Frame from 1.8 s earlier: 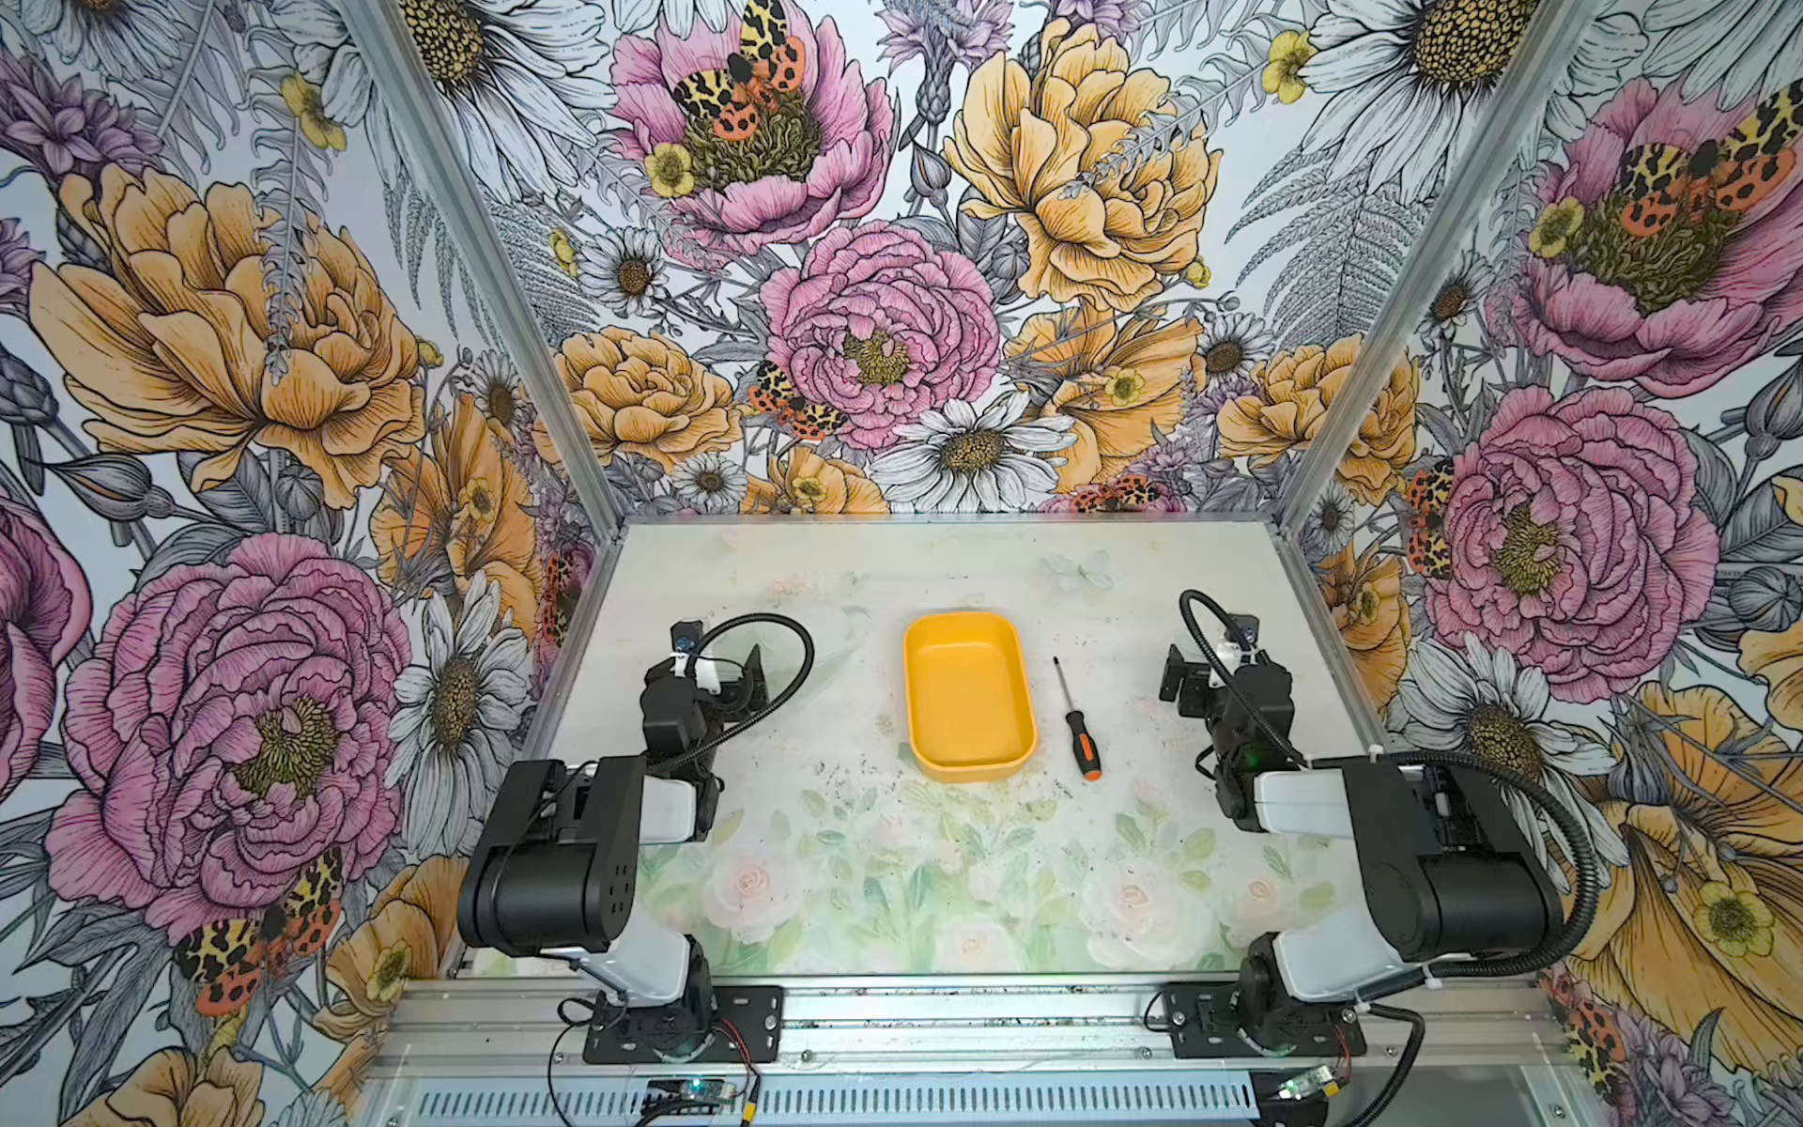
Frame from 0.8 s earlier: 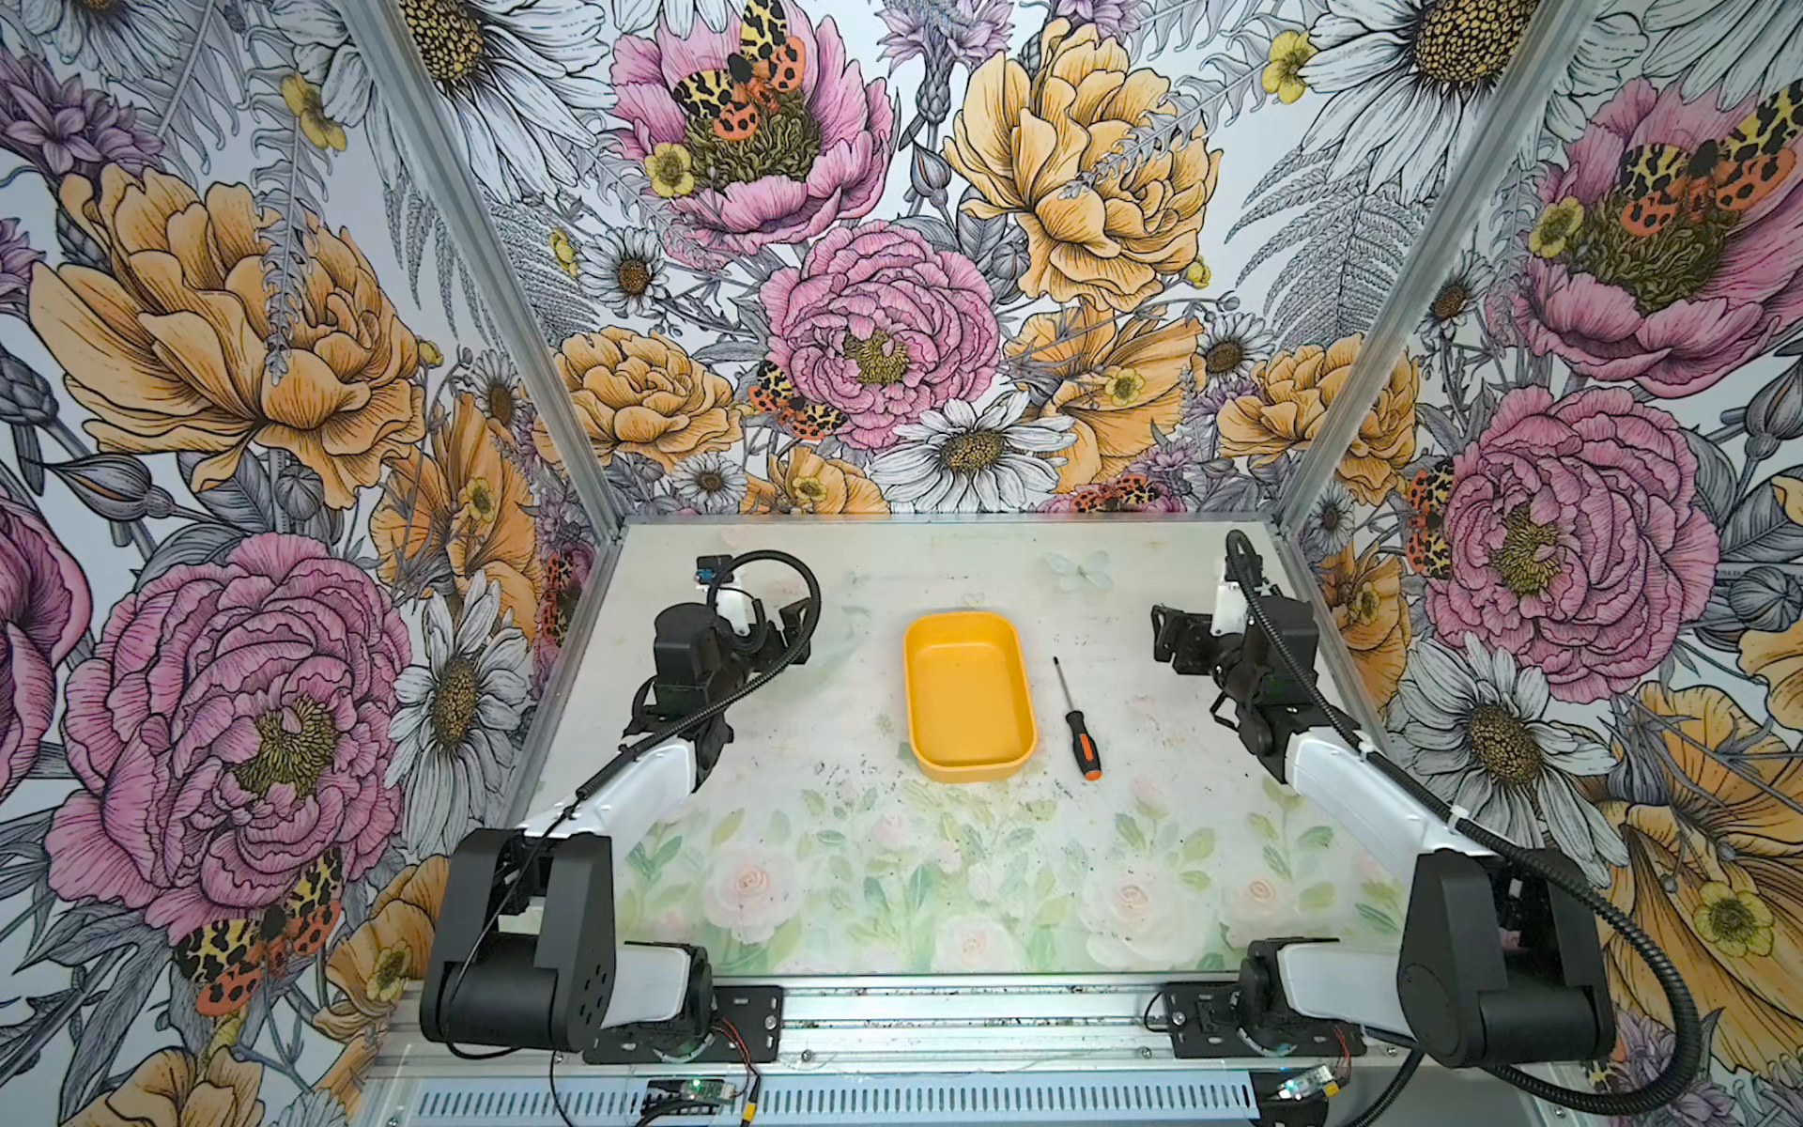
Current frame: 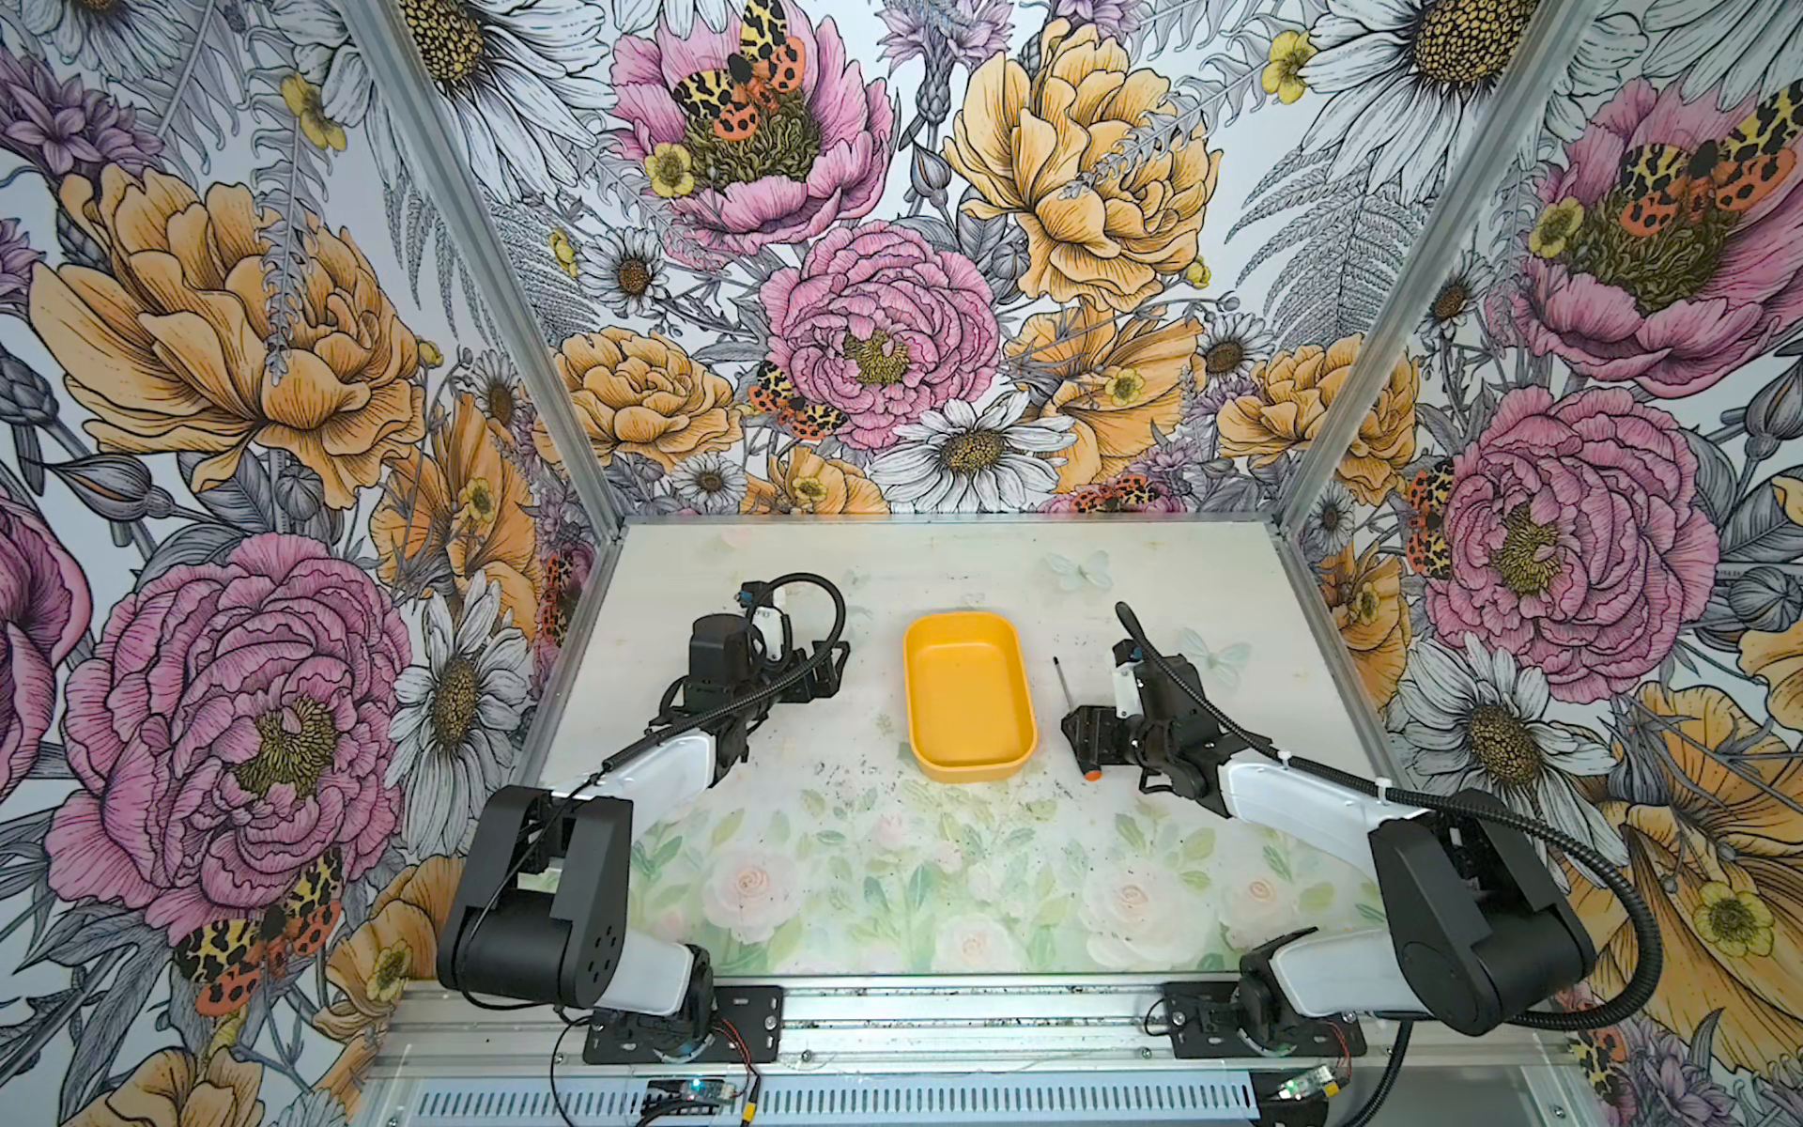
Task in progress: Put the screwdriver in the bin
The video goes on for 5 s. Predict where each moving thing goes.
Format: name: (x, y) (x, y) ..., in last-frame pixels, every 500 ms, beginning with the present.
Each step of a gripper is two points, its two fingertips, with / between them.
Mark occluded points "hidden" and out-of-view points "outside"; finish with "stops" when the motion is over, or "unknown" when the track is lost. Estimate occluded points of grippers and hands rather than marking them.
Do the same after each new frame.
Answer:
black and orange screwdriver: (1079, 727) (1079, 727) (1077, 727) (1069, 724) (1065, 705) (1074, 658) (1011, 655) (979, 679) (975, 696) (976, 705) (978, 711)
left gripper: (820, 642)/(851, 648) (824, 644)/(855, 650) (827, 647)/(858, 653) (832, 650)/(863, 655) (836, 652)/(866, 658) (841, 656)/(870, 661) stops
right gripper: (1076, 761)/(1065, 721) (1076, 761)/(1069, 721) (1074, 754)/(1071, 726) (1067, 744)/(1064, 725) (1061, 727)/(1059, 707) (1067, 685)/(1066, 665) (1002, 685)/(1005, 665) (966, 710)/(969, 690) (957, 721)/(962, 702) stops

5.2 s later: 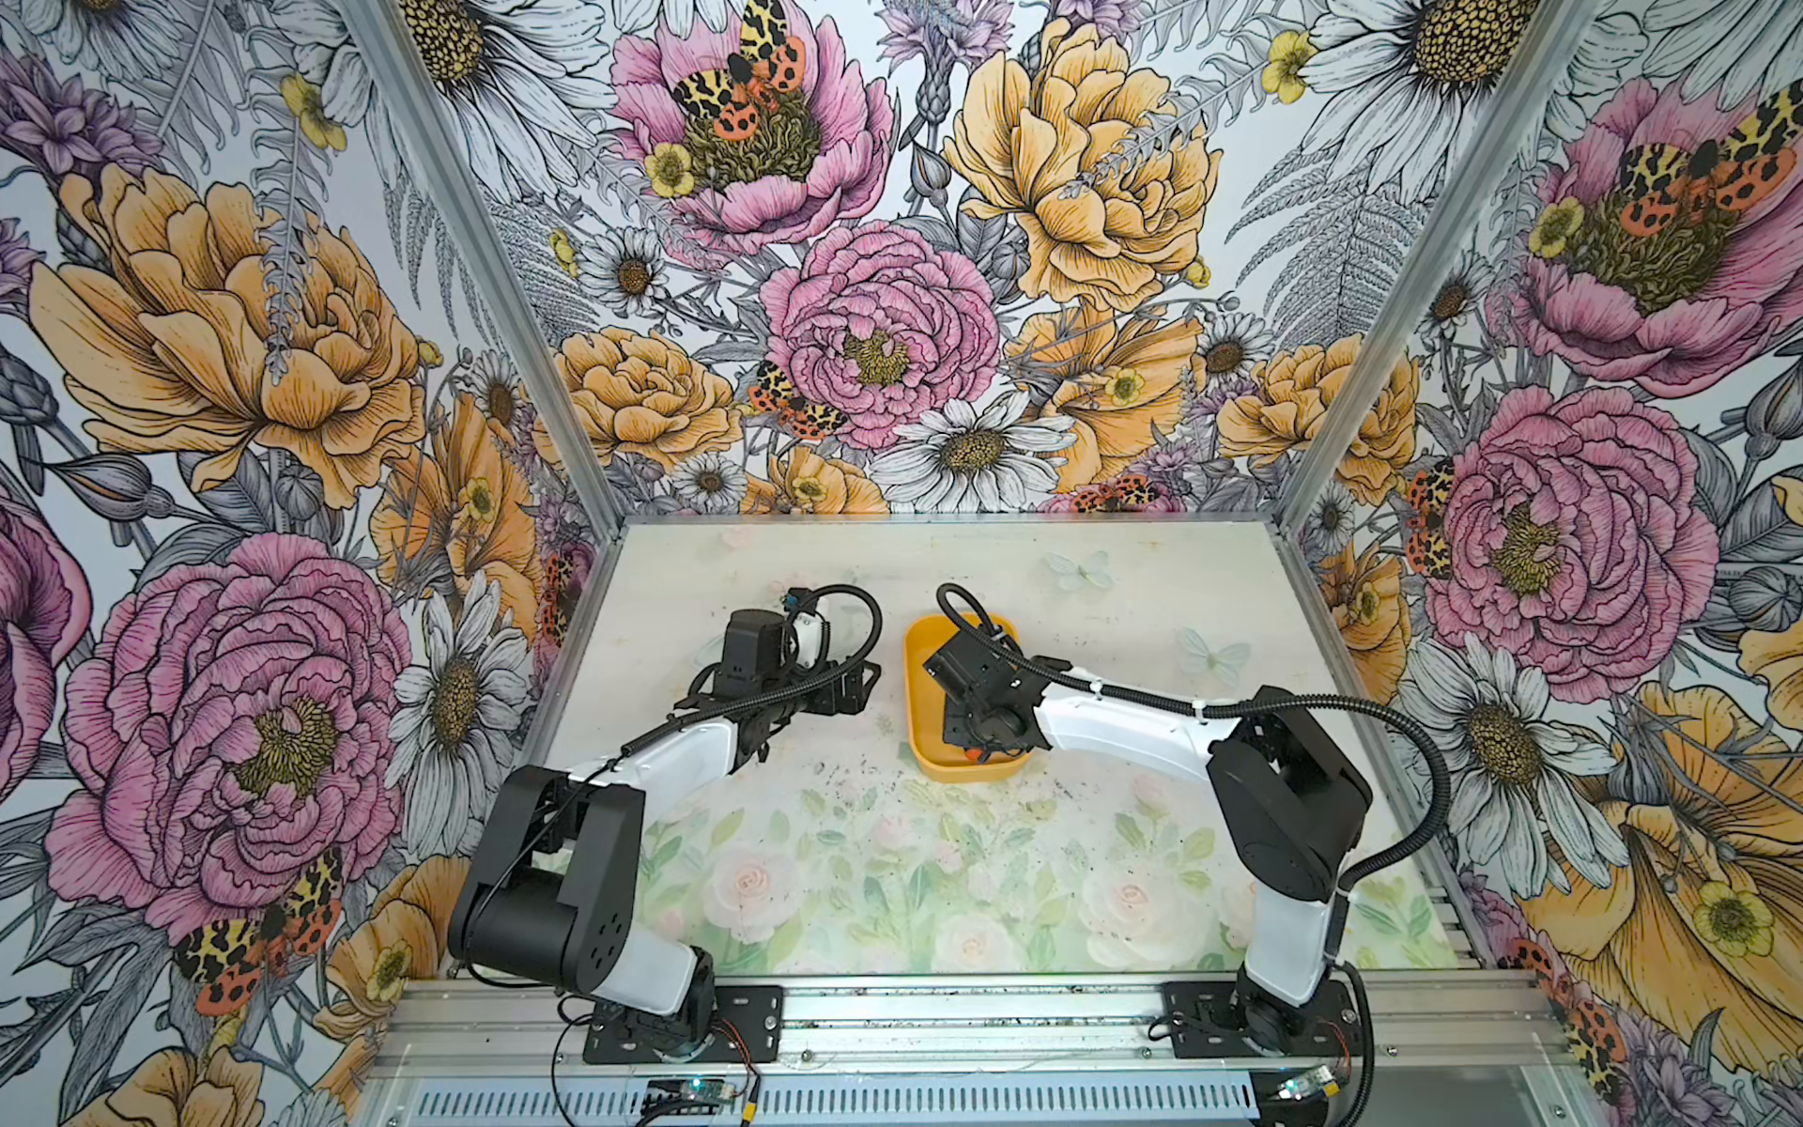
left gripper: (854, 659)/(882, 668) (854, 659)/(882, 668) (854, 659)/(882, 668) (854, 659)/(882, 668) (854, 659)/(882, 668) (854, 659)/(882, 668) (828, 645)/(862, 651) (732, 631)/(778, 631) (679, 653)/(732, 653) (693, 650)/(747, 650) (710, 645)/(763, 645)
right gripper: (955, 733)/(964, 713) (957, 735)/(968, 715) (958, 735)/(970, 716) (957, 735)/(973, 715) (953, 731)/(979, 708) (958, 707)/(966, 671) (1020, 707)/(1011, 671) (1135, 699)/(1130, 662) (1178, 695)/(1191, 667) (1180, 668)/(1223, 661) (1178, 656)/(1225, 654)

